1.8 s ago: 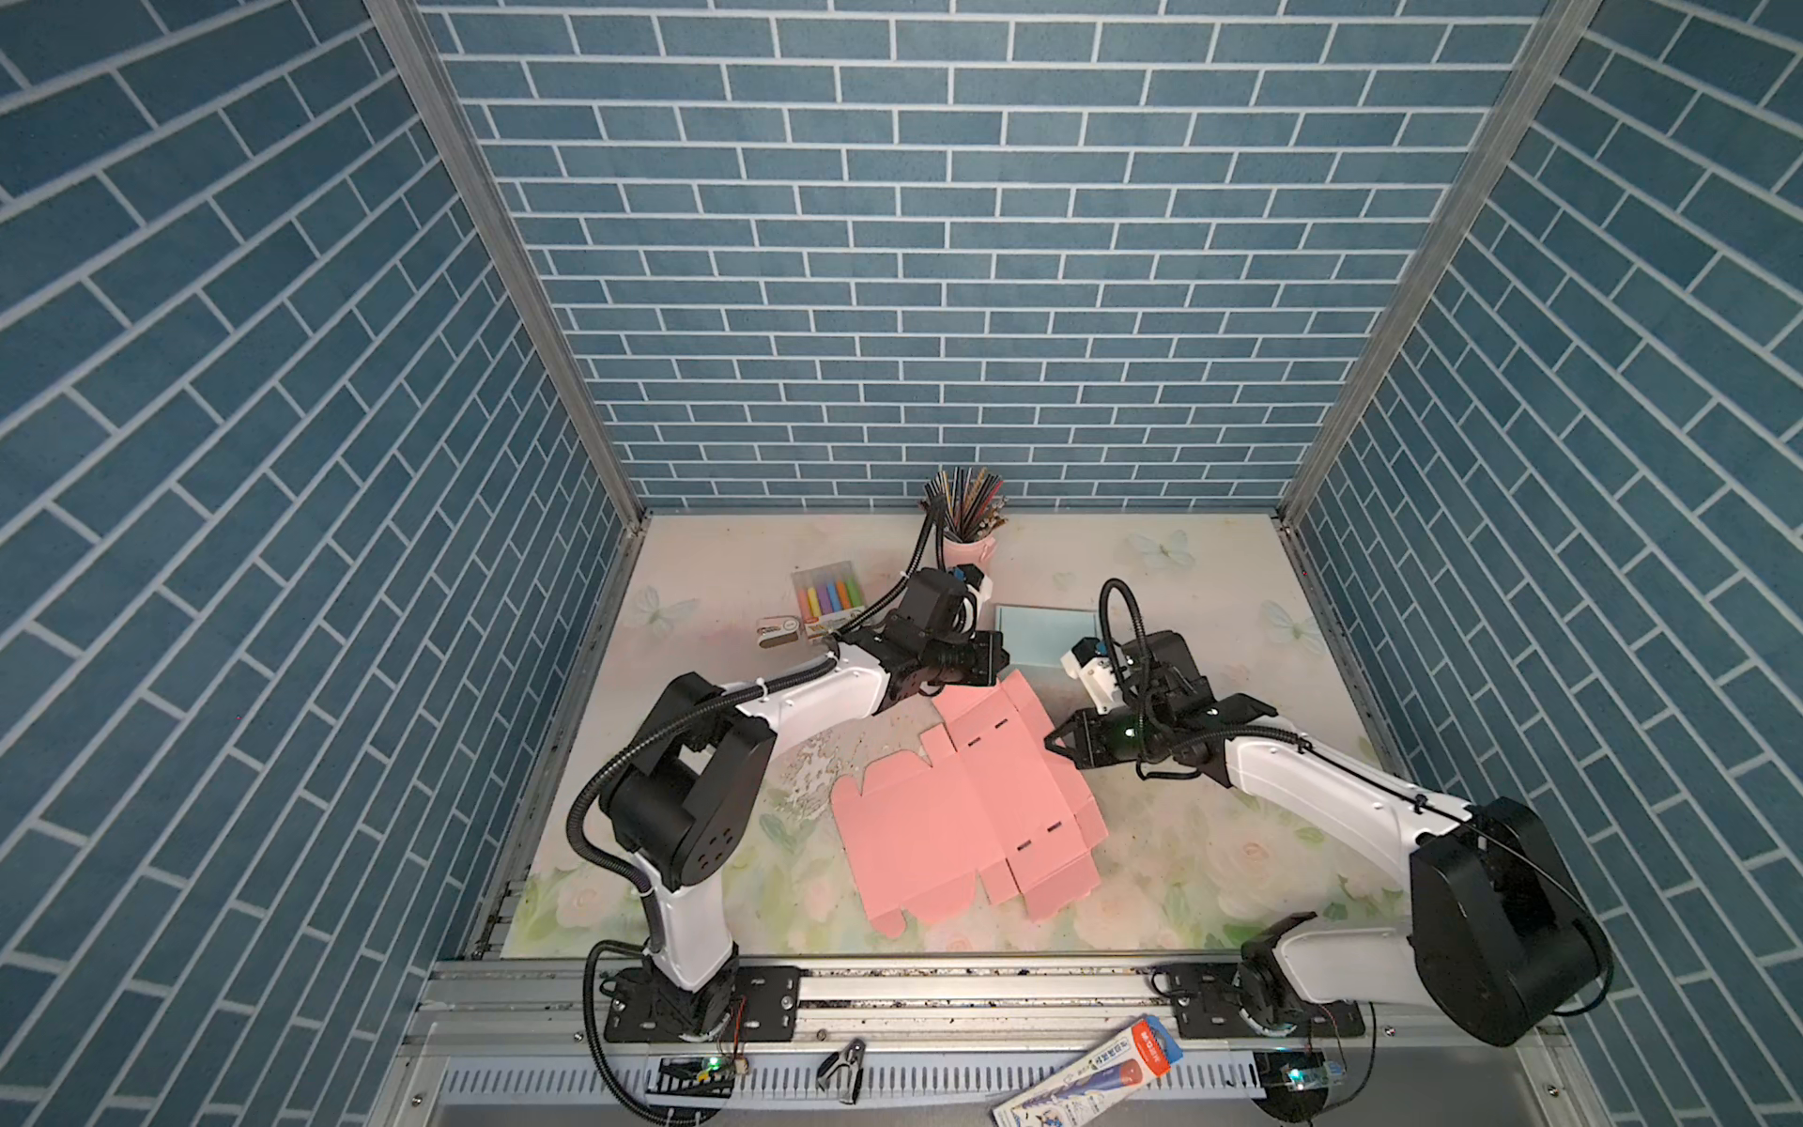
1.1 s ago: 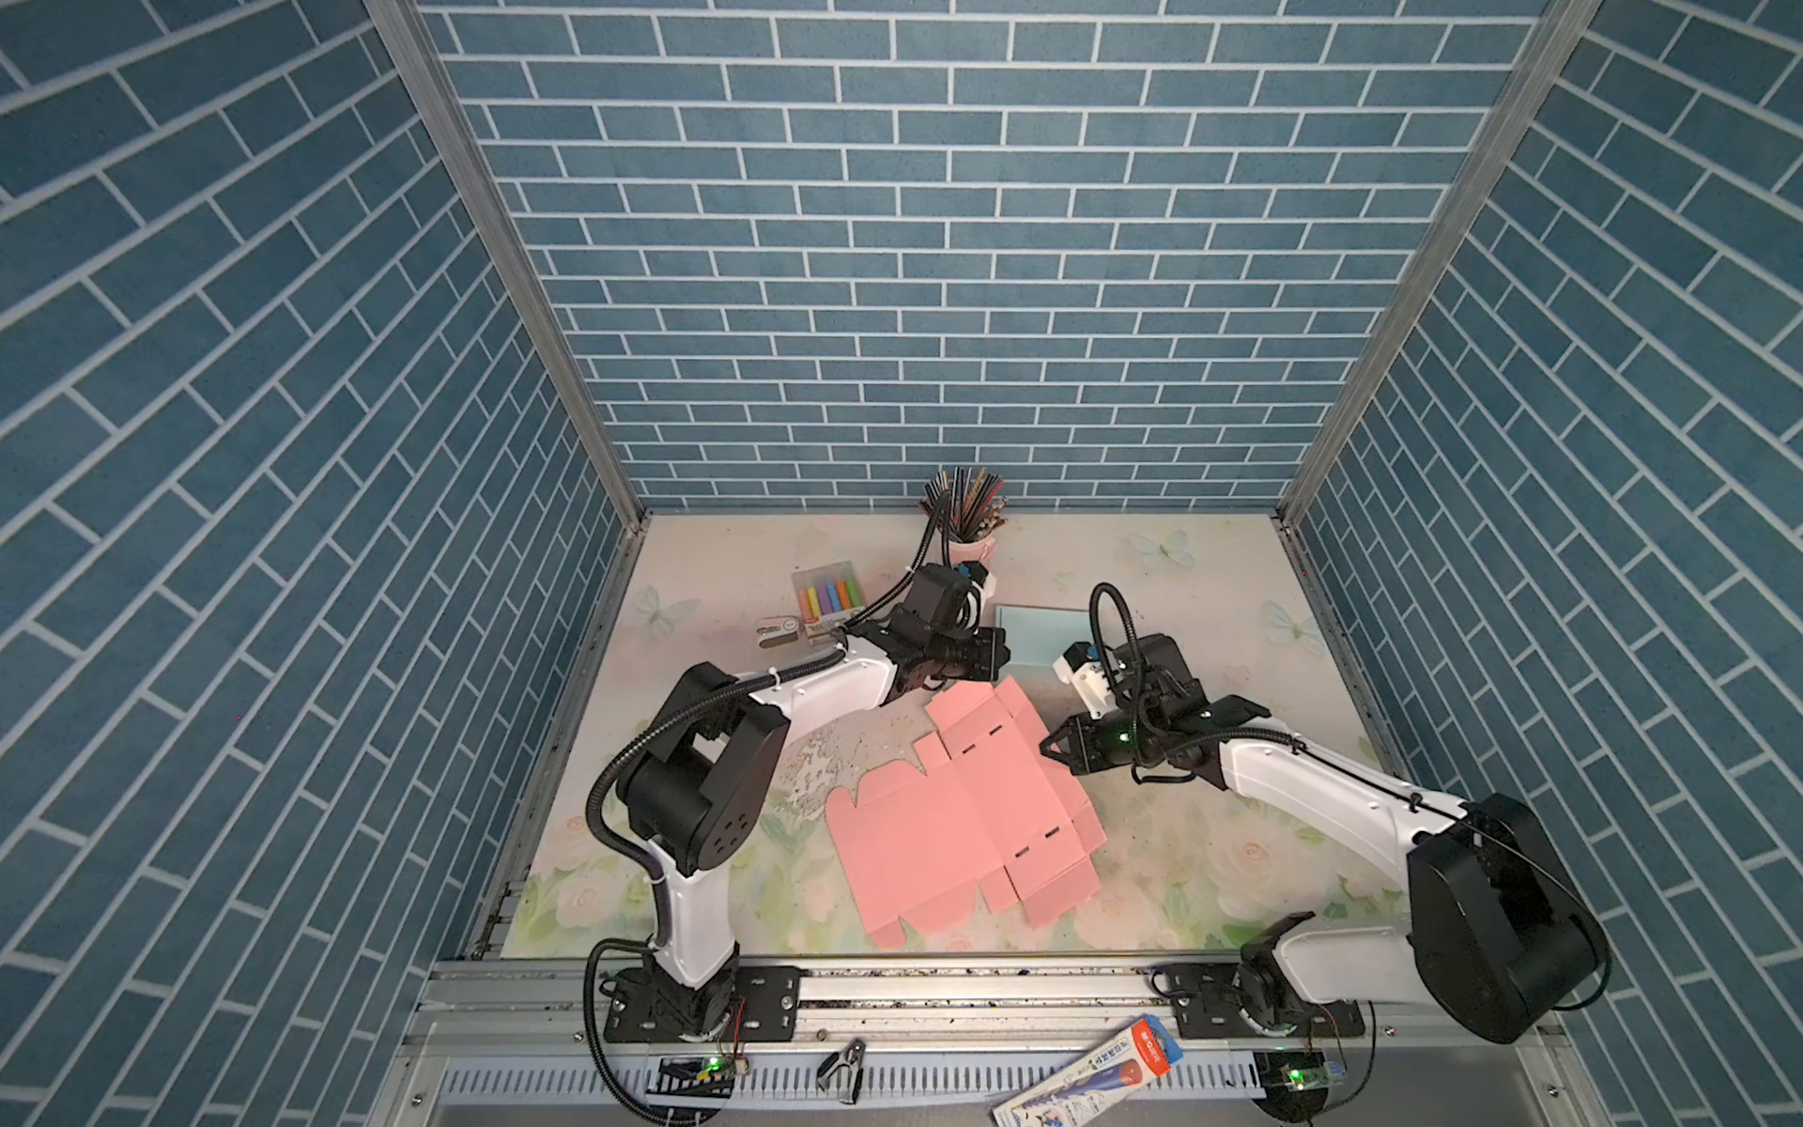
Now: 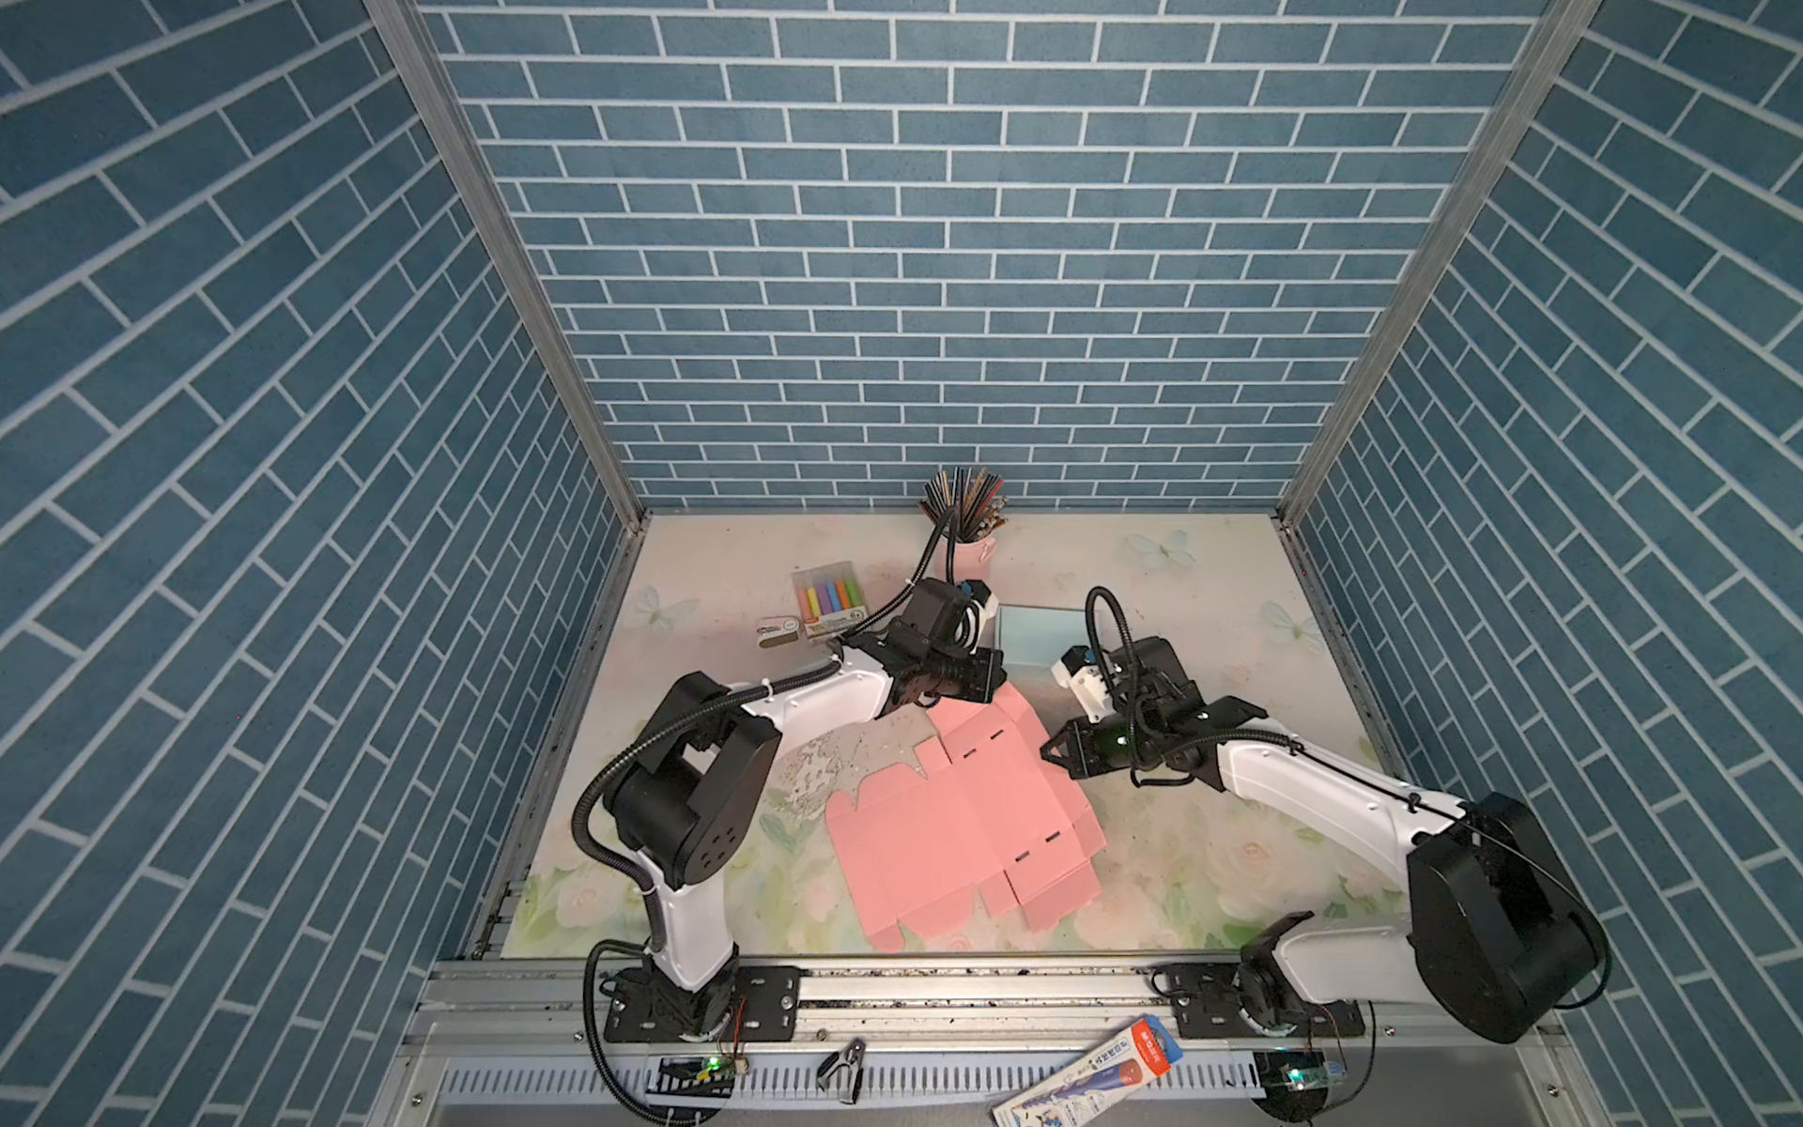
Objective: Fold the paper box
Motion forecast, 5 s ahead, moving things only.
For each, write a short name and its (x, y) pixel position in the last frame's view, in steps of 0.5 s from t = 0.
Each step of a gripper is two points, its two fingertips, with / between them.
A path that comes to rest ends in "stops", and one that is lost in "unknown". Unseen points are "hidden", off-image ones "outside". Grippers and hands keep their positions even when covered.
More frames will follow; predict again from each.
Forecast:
pink paper box: (964, 817) (967, 817) (971, 817) (979, 813) (987, 809) (994, 809) (1000, 816) (1009, 820) stops
robot's left gripper: (1005, 678)/(1006, 678) (1019, 712)/(1019, 712) (955, 710)/(956, 710) (911, 707)/(945, 709) (929, 725)/(962, 729) (953, 747)/(972, 751) (974, 770)/(992, 775) (959, 785)/(976, 788) (927, 743)/(943, 744) (886, 690)/(902, 685) (925, 702)/(943, 700)

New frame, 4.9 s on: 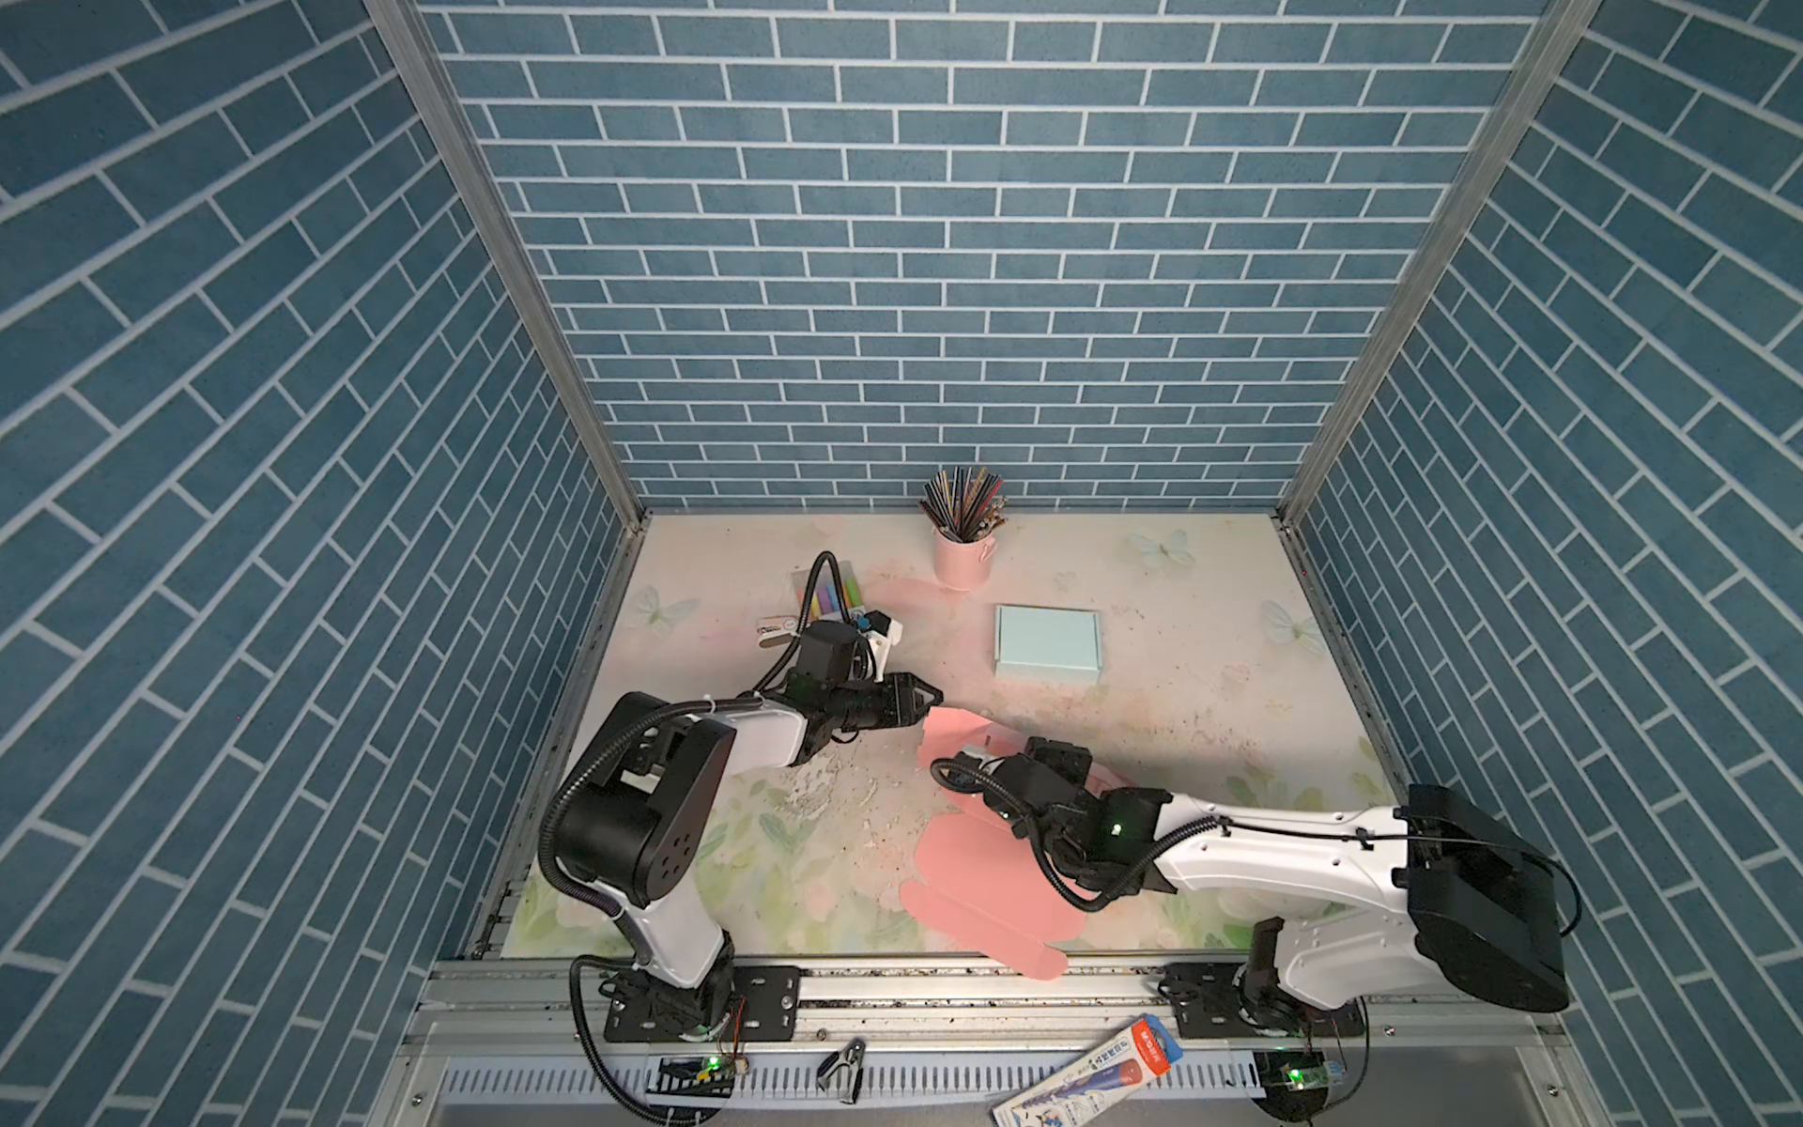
pink paper box: (1014, 831) (1018, 837) (1023, 846) (1029, 856) (1031, 863) (1031, 866) (1031, 868) (1031, 872) (1028, 879) stops
robot's left gripper: (923, 699)/(941, 696) (935, 729)/(952, 727) (947, 753)/(964, 753) (931, 790)/(951, 793) (935, 807)/(958, 816) (934, 806)/(963, 821) (954, 801)/(981, 820) (947, 806)/(976, 829) (939, 822)/(968, 846) (948, 825)/(972, 847) (955, 824)/(973, 842)
robot's right gripper: (1031, 747)/(1032, 745) (1031, 745)/(1032, 744) (1026, 748)/(1027, 746) (1021, 764)/(1021, 762) (1018, 772)/(1018, 770) (1017, 772)/(1017, 771) (1014, 776)/(1015, 774) (1009, 792)/(1009, 791) (1004, 808)/(1004, 807) stops

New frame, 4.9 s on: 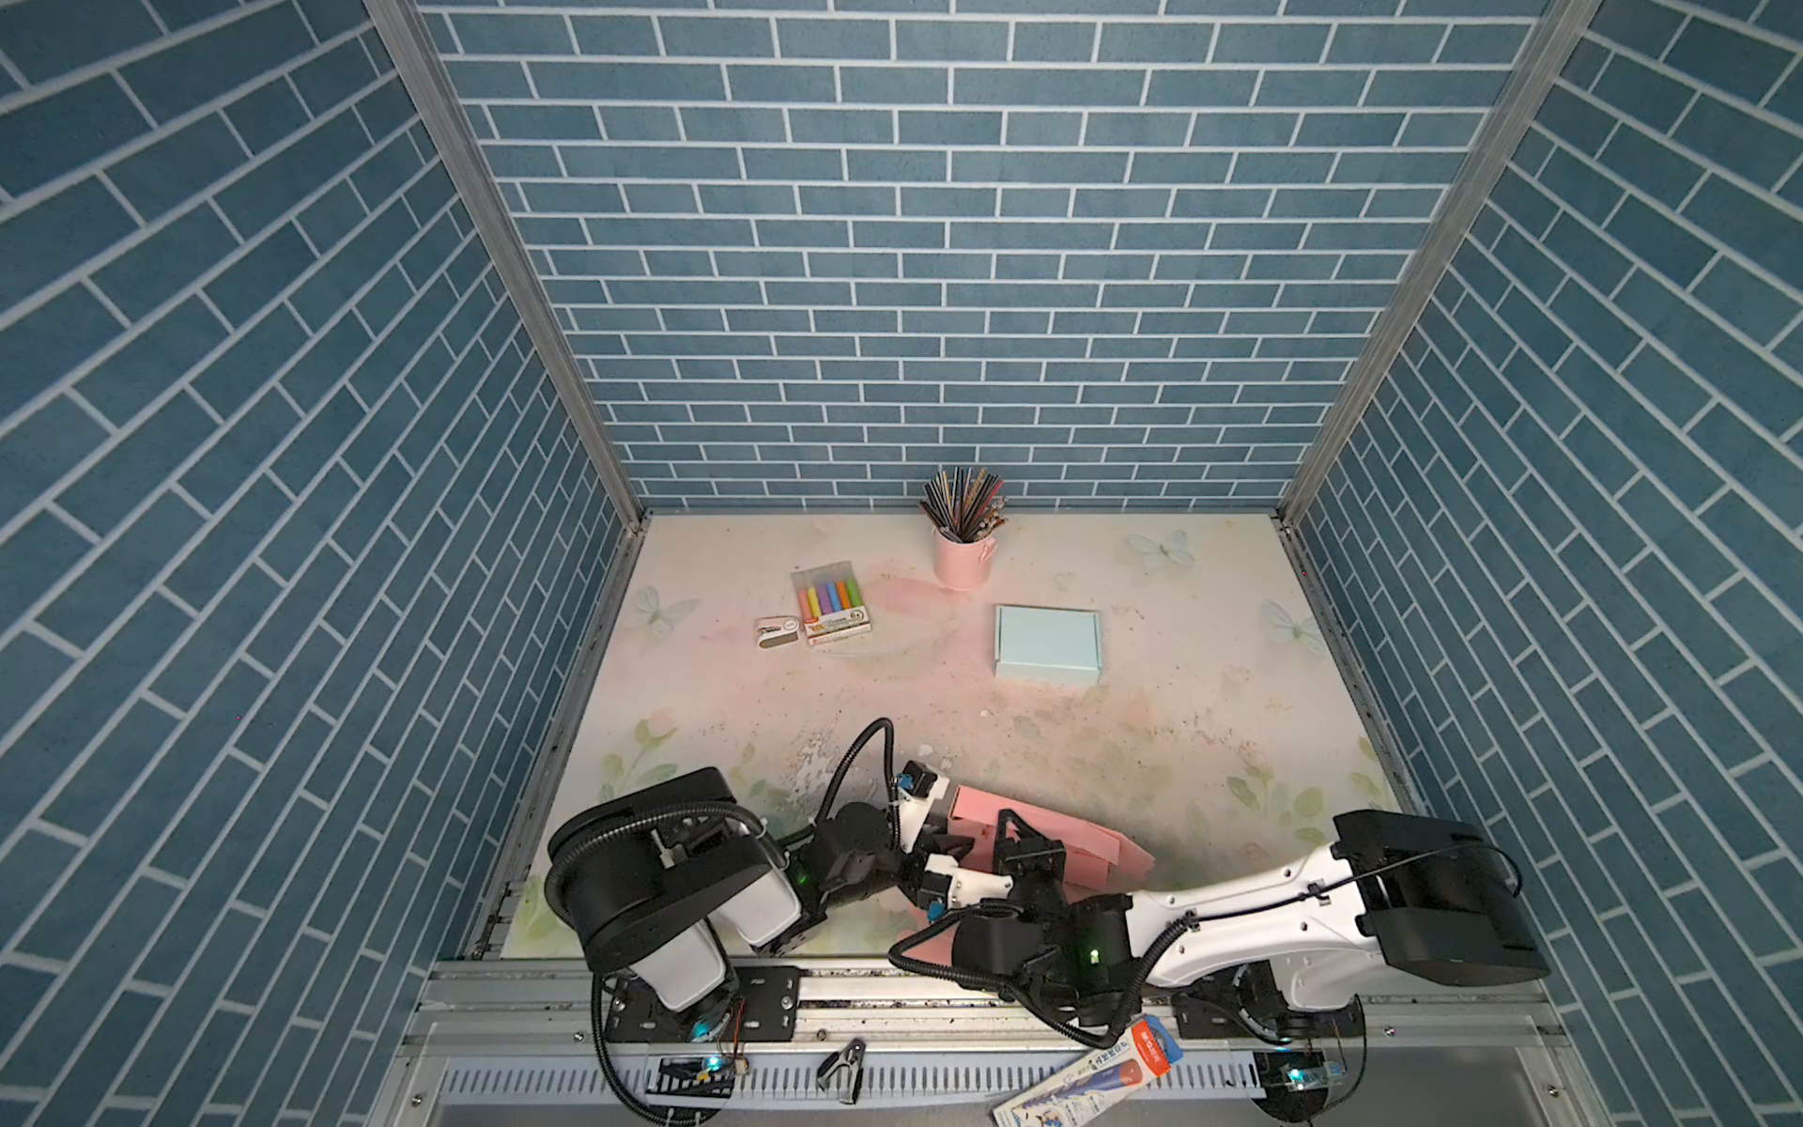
pink paper box: (1023, 890) (1018, 892) (1008, 896) (1002, 890) (998, 884) stops
robot's left gripper: (954, 828)/(972, 845) (956, 815)/(969, 825) (958, 813)/(964, 818) (956, 807)/(961, 812) (952, 801)/(958, 806) (959, 793)/(966, 799) stops
robot's right gripper: (1004, 817)/(1004, 815) (1005, 817)/(1005, 816) (976, 842)/(980, 820) (943, 825)/(968, 792) (991, 769)/(1016, 757) (973, 797)/(992, 789) stops

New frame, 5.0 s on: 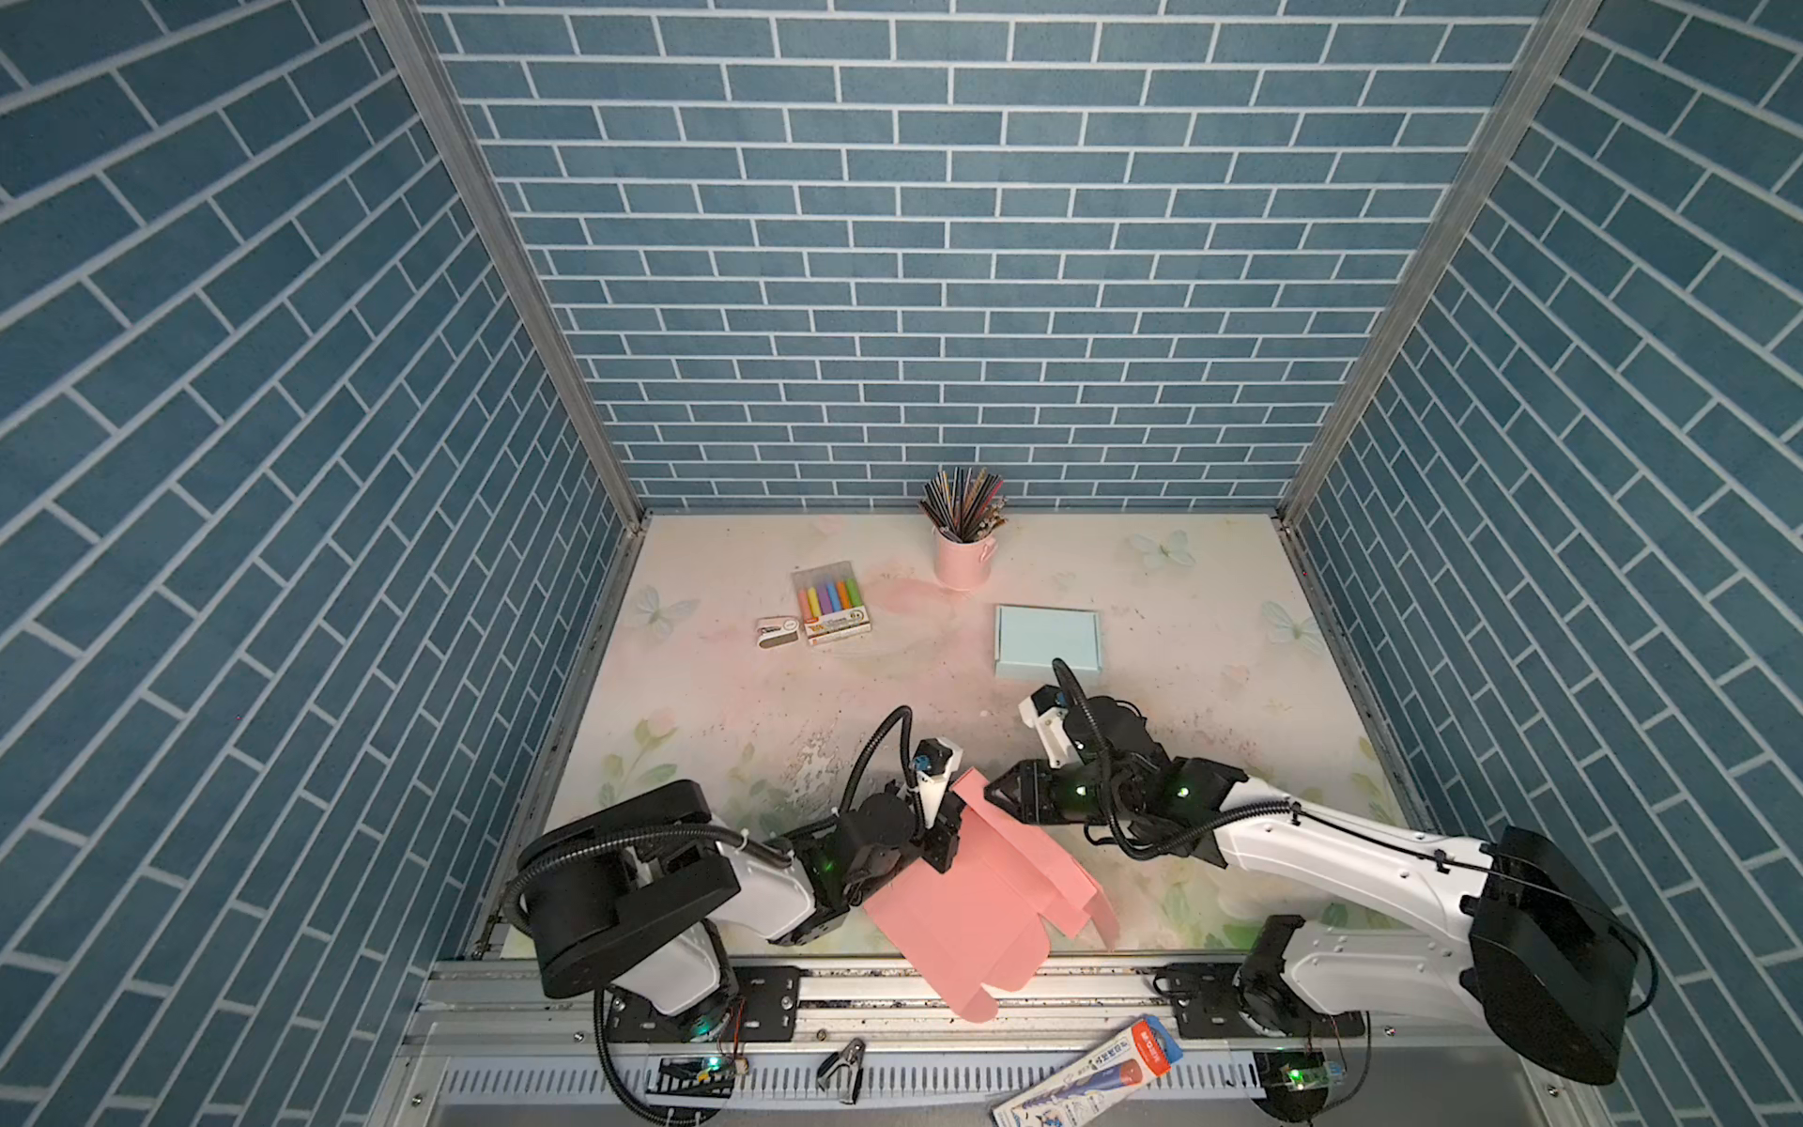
pink paper box: (986, 888) (985, 886) (983, 885) (983, 868) (964, 811) (958, 792) (961, 786) (961, 775) (949, 733) stops
robot's left gripper: (967, 786)/(972, 789) (960, 783)/(970, 789) (960, 785)/(965, 788) (945, 770)/(950, 773) (900, 722)/(907, 724) (891, 716)/(896, 716) (897, 710)/(901, 710) (894, 704)/(899, 704) (868, 683)/(873, 682) stops
robot's right gripper: (985, 795)/(1000, 796) (986, 796)/(1001, 797) (984, 793)/(998, 793) (995, 735)/(1018, 733) (1027, 682)/(1035, 680) (1020, 689)/(1022, 688) (1003, 707)/(1004, 707) (995, 704)/(996, 703) (1028, 711)/(1029, 711) (1009, 697)/(1010, 697) (990, 690)/(990, 690)

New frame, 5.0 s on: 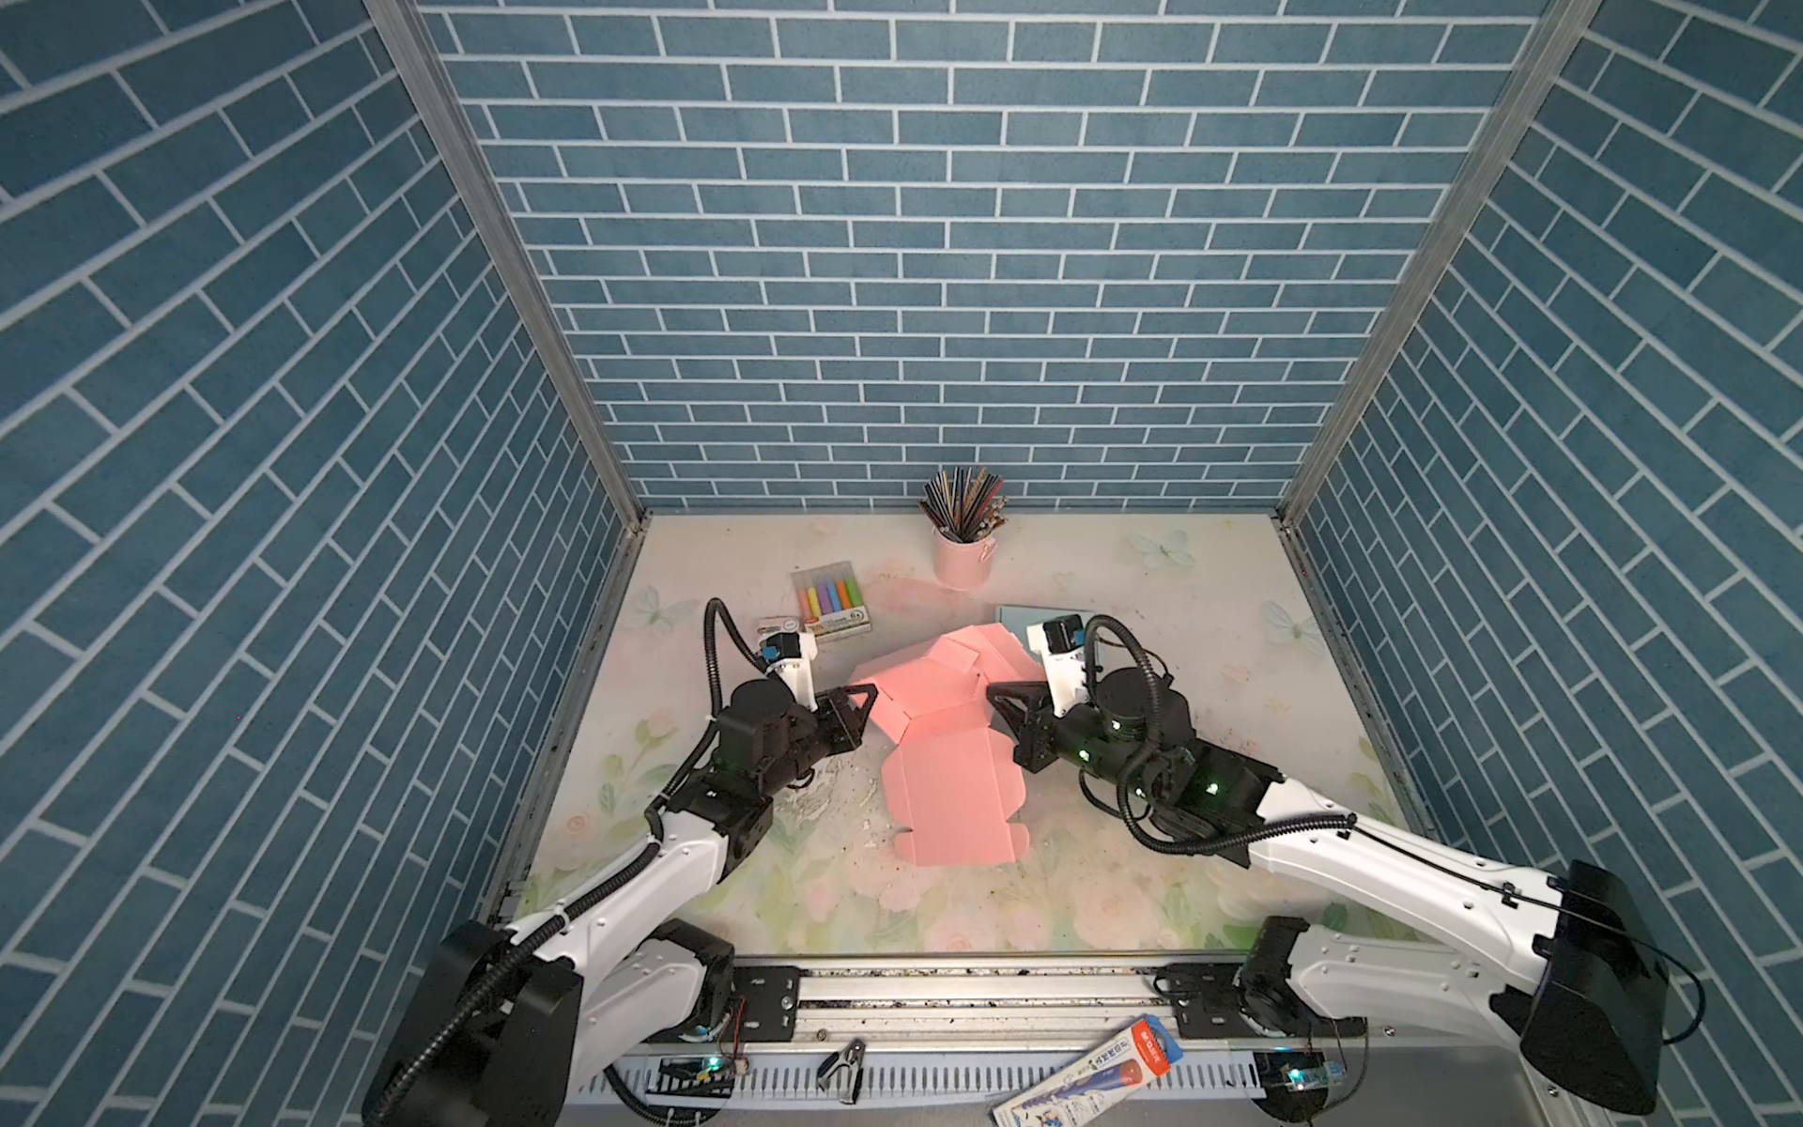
pink paper box: (949, 735) (944, 748) (939, 770) (927, 792) (918, 803) (927, 786) (944, 788) (962, 793) (976, 796) stops
robot's left gripper: (872, 690)/(875, 689) (861, 695)/(865, 694) (867, 713)/(871, 712) (872, 723)/(877, 722) (872, 723)/(877, 722) (867, 725)/(872, 723) (870, 732)/(876, 730) (885, 738)/(891, 736) (897, 747)/(903, 746) stops
robot's right gripper: (990, 690)/(990, 690) (1004, 682)/(1012, 677) (1042, 686)/(1051, 680) (1002, 726)/(1009, 717) (966, 752)/(971, 743) (942, 733)/(958, 718) (962, 735)/(983, 722) (978, 718)/(999, 707) (996, 706)/(1004, 702) (1007, 701)/(1012, 698) (1009, 699)/(1013, 697)

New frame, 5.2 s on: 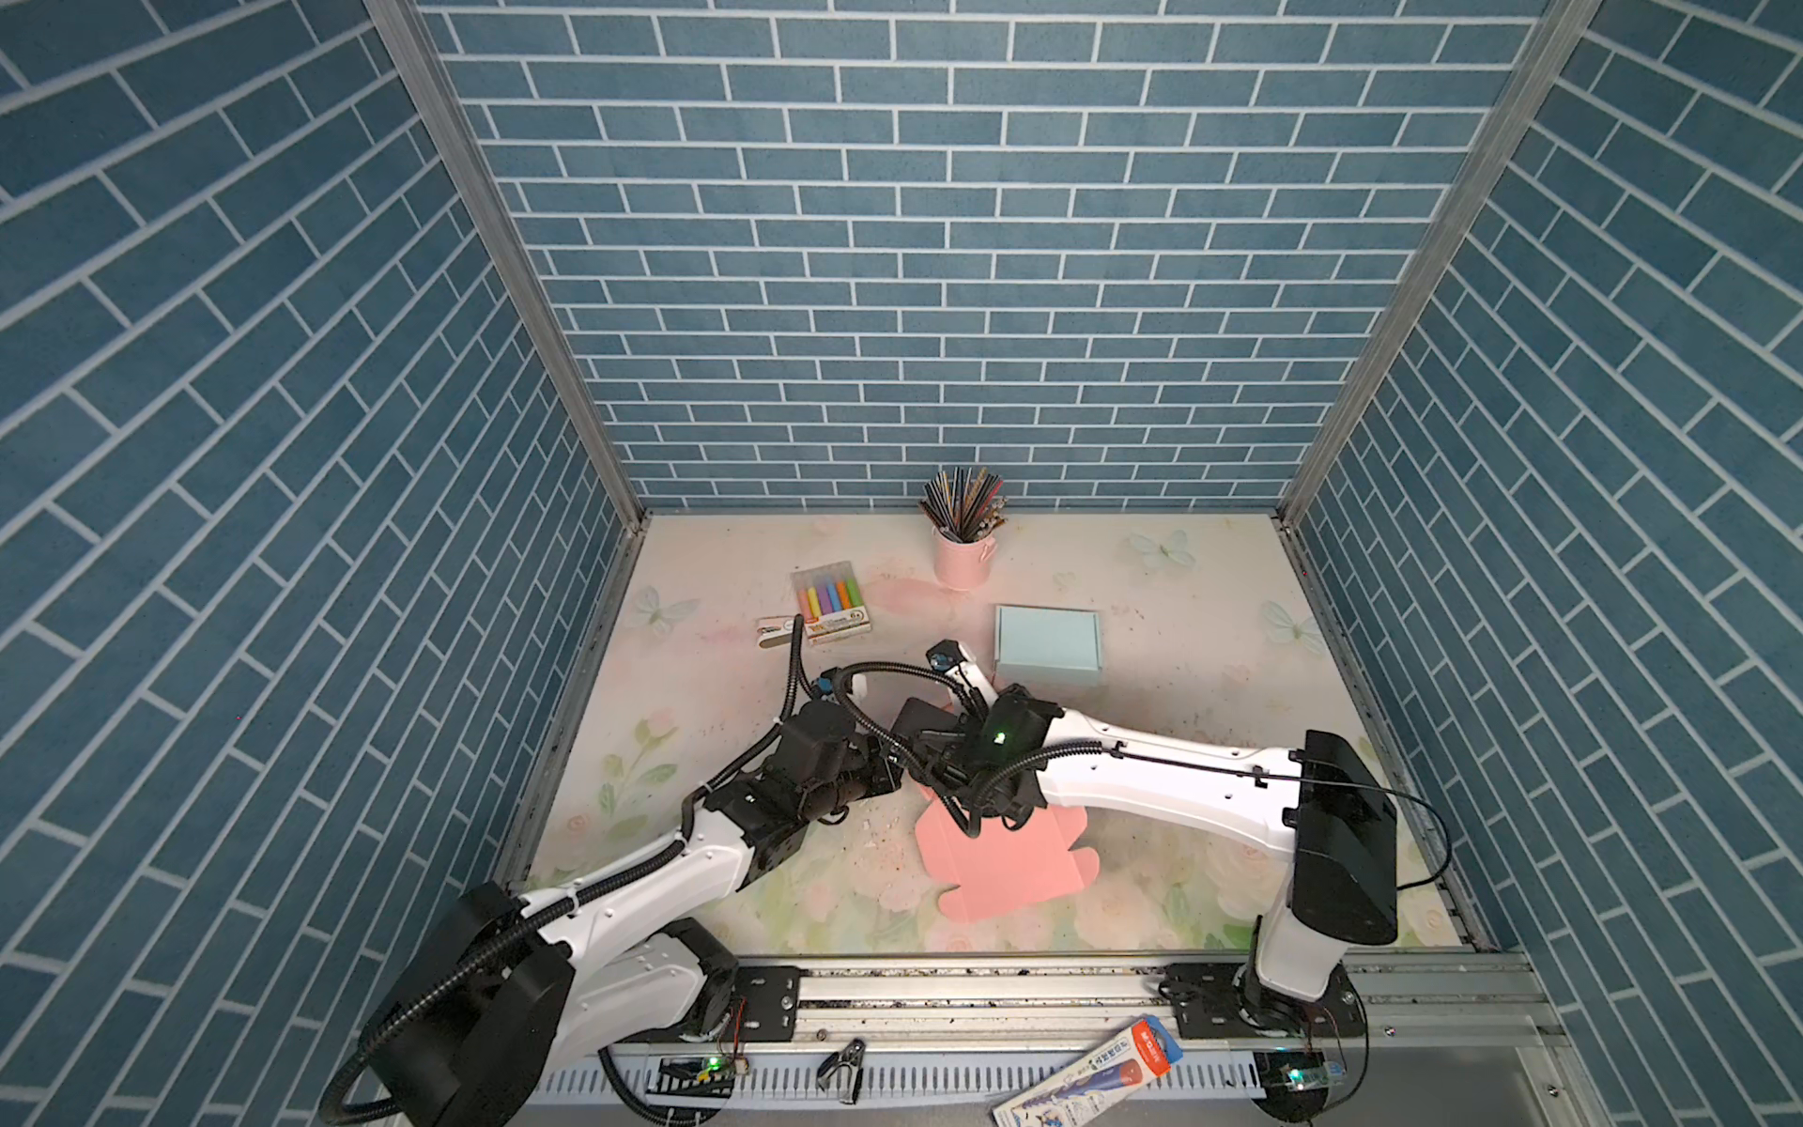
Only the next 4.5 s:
robot's left gripper: (907, 747)/(913, 746) (911, 748)/(916, 747) (911, 746)/(917, 745) (911, 738)/(917, 737) (914, 719)/(920, 721) (930, 732)/(937, 735) (938, 739)/(948, 744) (931, 751)/(946, 759) (918, 760)/(936, 769) (896, 776)/(919, 786)
robot's right gripper: (1007, 699)/(1014, 695) (1011, 698)/(1015, 696) (995, 707)/(1015, 695) (970, 720)/(1010, 701) (991, 689)/(1026, 681) (990, 735)/(1021, 729) (991, 749)/(1021, 743) (990, 750)/(1019, 744) (991, 745)/(1025, 736) (966, 751)/(1011, 731)

